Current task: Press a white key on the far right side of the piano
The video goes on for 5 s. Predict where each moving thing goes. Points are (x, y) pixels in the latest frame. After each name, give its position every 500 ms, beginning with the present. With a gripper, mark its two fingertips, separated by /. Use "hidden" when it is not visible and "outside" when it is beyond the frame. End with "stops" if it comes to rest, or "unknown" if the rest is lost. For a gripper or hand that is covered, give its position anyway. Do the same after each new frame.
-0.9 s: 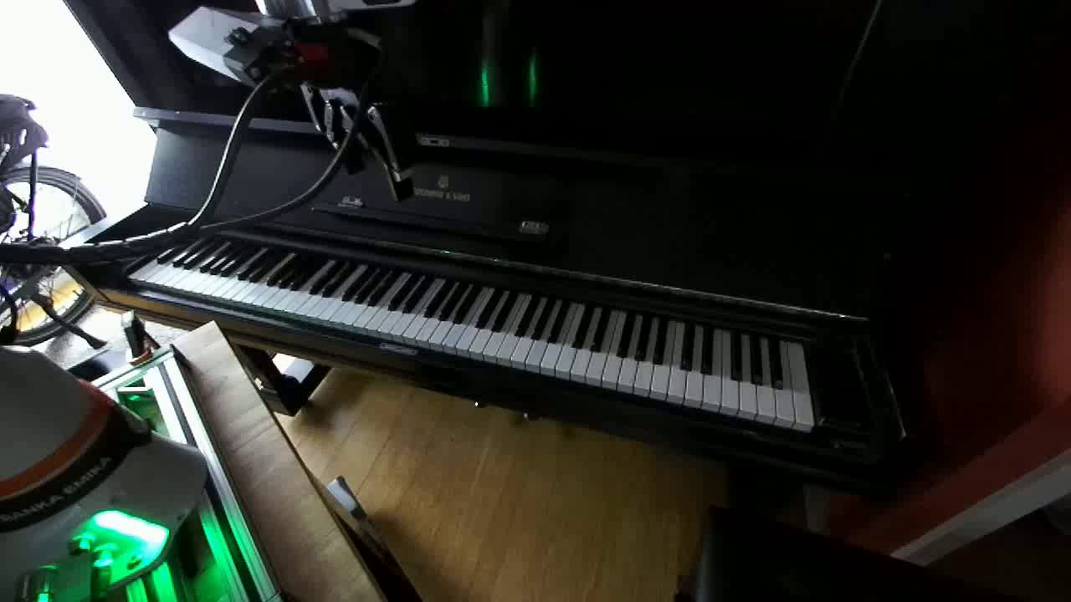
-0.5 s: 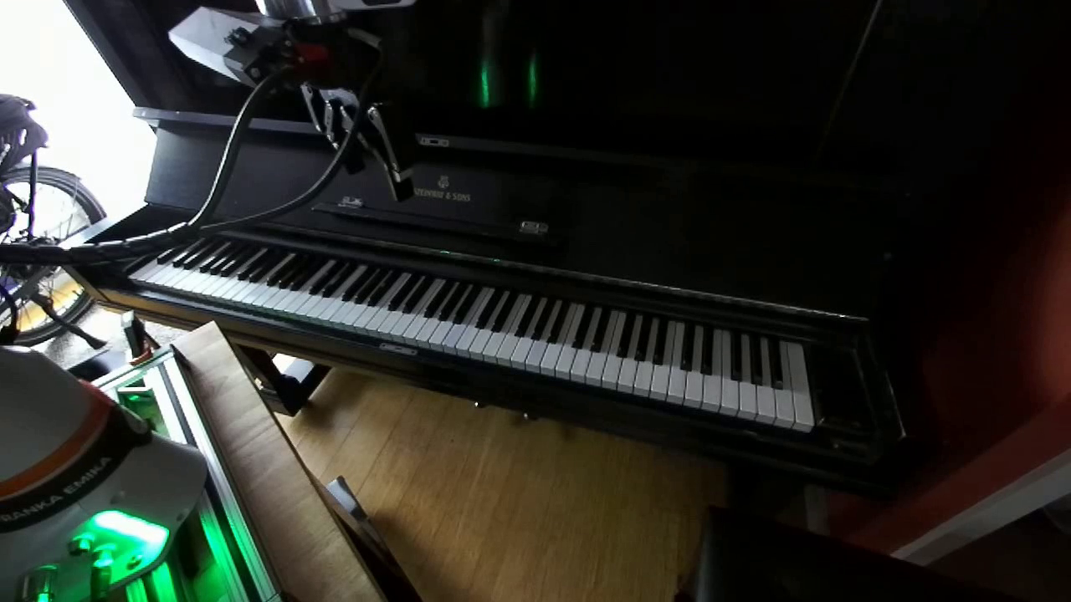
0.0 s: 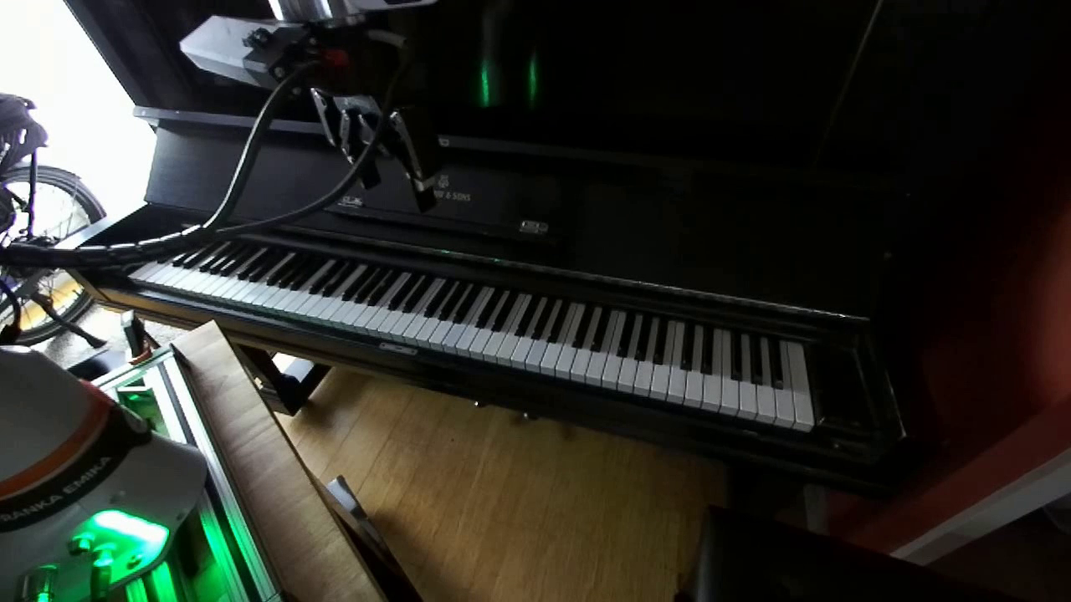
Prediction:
black robot gripper: (370, 187)/(425, 211) (450, 255)/(532, 283) (486, 293)/(576, 319) (518, 329)/(616, 352) (618, 363)/(713, 393) (679, 369)/(755, 391) (676, 368)/(748, 390) (686, 387)/(738, 403) (731, 400)/(740, 401) (741, 397)/(748, 399) (746, 396)/(753, 398)

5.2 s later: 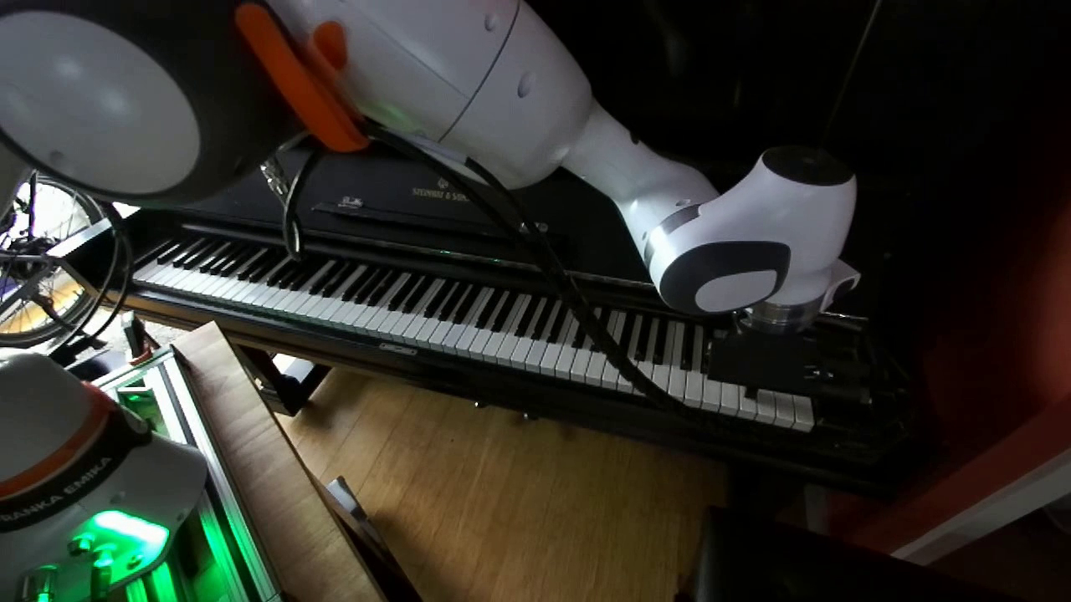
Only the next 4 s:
black robot gripper: (746, 396)/(755, 398) (746, 400)/(754, 402) (743, 403)/(751, 405) (743, 402)/(752, 404) (746, 385)/(755, 387) (749, 368)/(758, 370) (748, 353)/(756, 355) (734, 342)/(742, 344) (699, 327)/(708, 328)

